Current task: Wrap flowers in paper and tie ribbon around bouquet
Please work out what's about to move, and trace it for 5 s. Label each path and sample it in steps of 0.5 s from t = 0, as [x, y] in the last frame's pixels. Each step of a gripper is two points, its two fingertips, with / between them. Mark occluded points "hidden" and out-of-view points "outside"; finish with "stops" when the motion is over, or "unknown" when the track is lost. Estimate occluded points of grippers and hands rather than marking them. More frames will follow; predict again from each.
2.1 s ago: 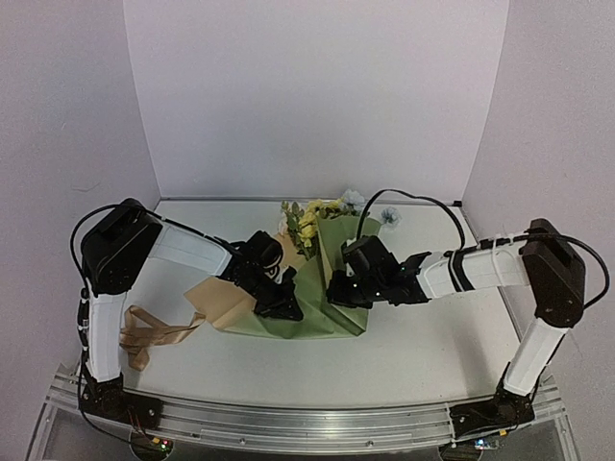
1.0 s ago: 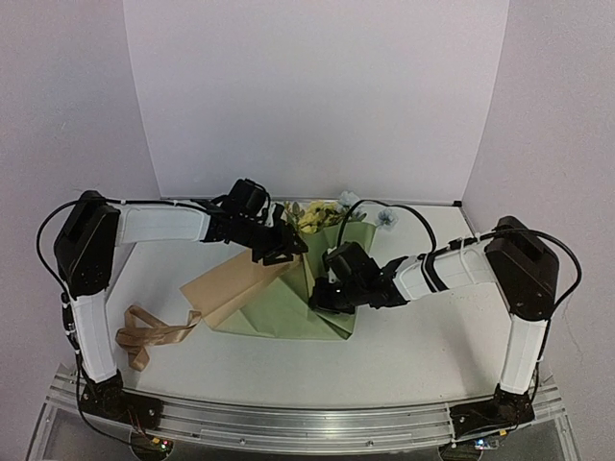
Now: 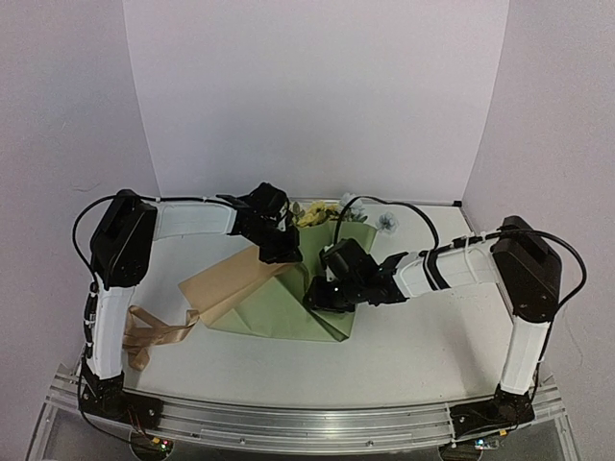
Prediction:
left gripper: [296, 261]/[303, 258] [299, 262]/[306, 259] [294, 272]/[300, 269] [296, 271]/[301, 268] [299, 270]/[305, 267] [304, 267]/[311, 263] [306, 267]/[312, 264] [304, 271]/[311, 268] [304, 273]/[310, 270] [302, 273]/[311, 270] [277, 272]/[292, 264]
right gripper: [304, 302]/[309, 308] [320, 310]/[328, 318] [327, 323]/[338, 330] [326, 289]/[341, 300] [324, 274]/[340, 287] [327, 257]/[344, 272] [334, 257]/[350, 272] [343, 274]/[358, 290] [338, 298]/[354, 313] [332, 315]/[347, 329] [326, 311]/[342, 321]

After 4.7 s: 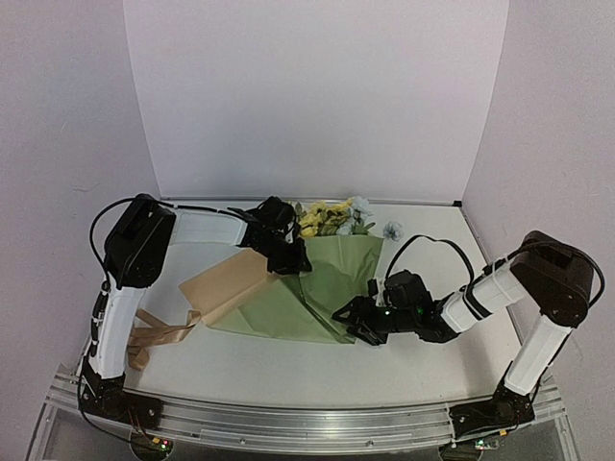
green and tan wrapping paper: [289, 289] [288, 289] [288, 289] [289, 289] [289, 290] [289, 290] [288, 289] [291, 285] [309, 277] [328, 269] [336, 265]
bunch of yellow and blue flowers: [330, 237] [328, 237] [328, 237] [328, 237] [328, 237] [328, 237] [328, 237] [329, 236] [334, 233] [340, 228] [342, 226]
single pale blue flower: [393, 231] [392, 231] [392, 231] [392, 231] [391, 231] [391, 231] [392, 231] [393, 230] [396, 224] [400, 219] [401, 216]
left gripper: [300, 274]/[312, 270] [258, 270]/[275, 259] [226, 315]/[242, 303] [210, 339]/[225, 327] [214, 336]/[227, 326] [220, 328]/[227, 321] [218, 329]/[223, 323] [224, 319]/[228, 312] [251, 303]/[255, 297] [281, 286]/[285, 281] [299, 280]/[303, 275]
right gripper: [332, 317]/[348, 330] [321, 306]/[336, 312] [312, 313]/[321, 320] [307, 319]/[311, 326] [307, 324]/[310, 330] [307, 324]/[310, 330] [304, 319]/[309, 326] [298, 306]/[303, 313] [300, 301]/[305, 307] [304, 295]/[308, 301] [323, 290]/[328, 295]

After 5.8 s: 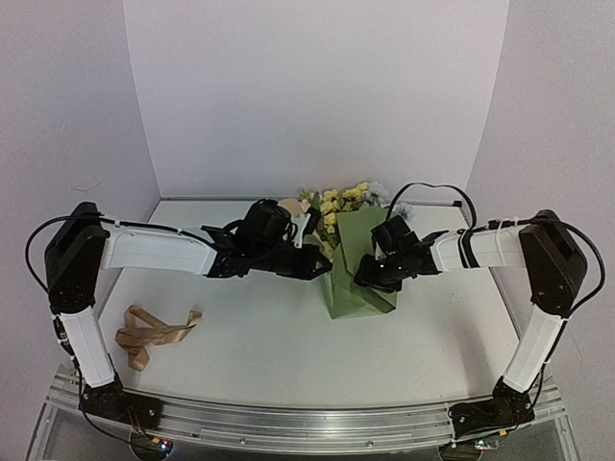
green and tan wrapping paper: [350, 259] [352, 260] [354, 260] [350, 262] [344, 269] [341, 278] stops
bunch of yellow and blue flowers: [346, 223] [346, 223] [347, 223] [346, 224] [345, 230] [344, 236] stops
single pale blue flower: [403, 212] [403, 212] [403, 211] [404, 215] [405, 225] [407, 233] hidden hidden hidden hidden hidden
left gripper: [329, 271]/[332, 266] [345, 281]/[348, 277] [361, 292]/[364, 288] [358, 295]/[361, 291] [348, 300]/[352, 297] [344, 308]/[347, 304] [345, 311]/[349, 307] [347, 313]/[351, 309] [340, 308]/[347, 303] [325, 300]/[335, 295] [319, 314]/[326, 309]
right gripper: [354, 280]/[360, 285] [368, 278]/[380, 284] [383, 276]/[401, 284] [380, 288]/[392, 295] [372, 306]/[380, 313] [365, 313]/[376, 320] [363, 297]/[377, 305] [364, 286]/[377, 295] [369, 289]/[376, 295] [367, 293]/[375, 299] [362, 303]/[372, 310]

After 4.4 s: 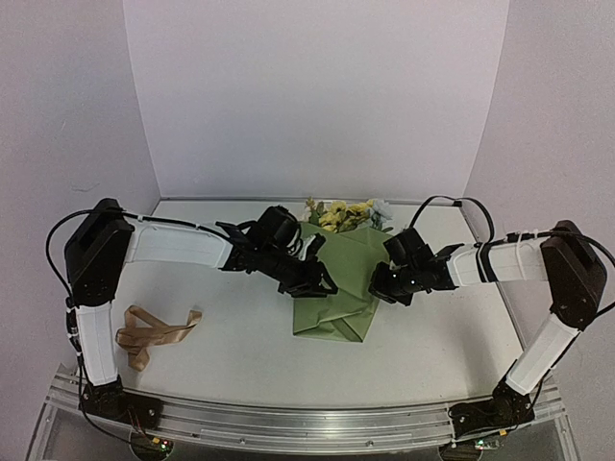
green and tan wrapping paper: [340, 278] [341, 278] [341, 278] [341, 278] [341, 279] [342, 281] [345, 286] [350, 287] [354, 289] stops
left gripper: [327, 296]/[337, 291] [320, 310]/[328, 305] [314, 324]/[320, 320] [306, 322]/[312, 318] [297, 296]/[305, 291] [291, 273]/[301, 267] [296, 264]/[305, 258] [302, 269]/[309, 264] [309, 271]/[314, 267] [327, 276]/[332, 271] [355, 299]/[360, 294]
right gripper: [369, 290]/[376, 296] [363, 300]/[373, 307] [357, 310]/[370, 319] [353, 318]/[366, 327] [352, 322]/[362, 329] [353, 327]/[360, 332] [359, 332]/[365, 337] [368, 331]/[374, 335] [373, 331]/[378, 336] stops

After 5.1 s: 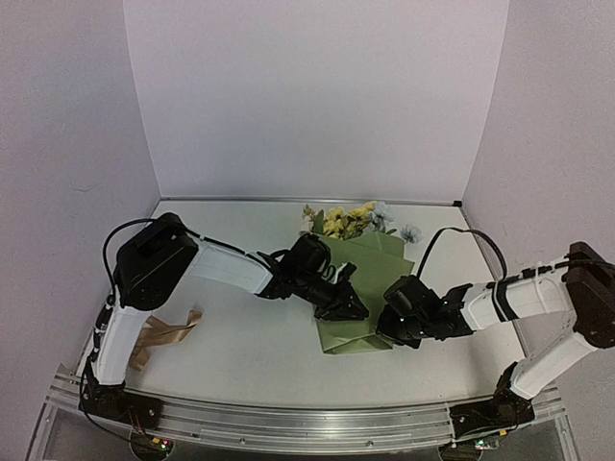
left gripper: [364, 319]/[369, 314] [361, 324]/[366, 319] [361, 324]/[366, 319] [353, 319]/[359, 313] [344, 313]/[351, 308] [335, 308]/[344, 303] [329, 320]/[336, 315] [324, 329]/[330, 324] [320, 337]/[327, 331] [316, 344]/[324, 339] [317, 323]/[324, 317]
right gripper: [376, 331]/[381, 336] [380, 322]/[385, 329] [388, 326]/[393, 331] [384, 325]/[389, 330] [381, 324]/[385, 329] [377, 323]/[381, 327] [365, 321]/[371, 326] [358, 322]/[364, 327] [358, 327]/[364, 332] [358, 332]/[364, 337] [358, 332]/[364, 337]

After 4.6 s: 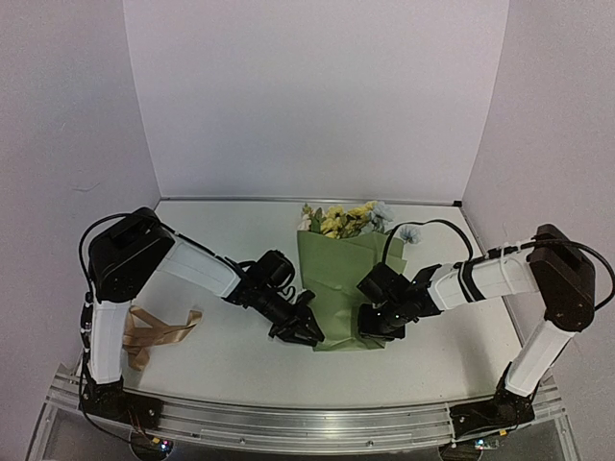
green and tan wrapping paper: [349, 288] [349, 288] [349, 288] [349, 287] [348, 289] [347, 287] [348, 283] [349, 286] [350, 287] [352, 280] [356, 265]
bunch of yellow and blue flowers: [346, 242] [346, 242] [346, 242] [346, 242] [346, 242] [346, 242] [347, 242] [348, 242] [348, 241] [346, 237] [345, 228]
single pale blue flower: [409, 234] [409, 234] [409, 234] [409, 234] [409, 234] [409, 234] [409, 234] [409, 234] [409, 234] [406, 227] [402, 214]
left gripper: [316, 345]/[324, 339] [317, 320]/[324, 313] [314, 293]/[319, 286] [308, 270]/[313, 262] [294, 244]/[298, 237] [281, 232]/[286, 224] [308, 245]/[315, 236] [340, 279]/[347, 272] [354, 289]/[362, 283] [339, 273]/[346, 267] [306, 258]/[313, 251]
right gripper: [358, 332]/[364, 337] [358, 332]/[364, 337] [358, 332]/[364, 337] [358, 332]/[364, 337] [359, 328]/[365, 333] [360, 310]/[369, 315] [376, 290]/[397, 300] [379, 287]/[404, 296] [382, 287]/[402, 295] [383, 279]/[395, 287] [387, 260]/[395, 270]

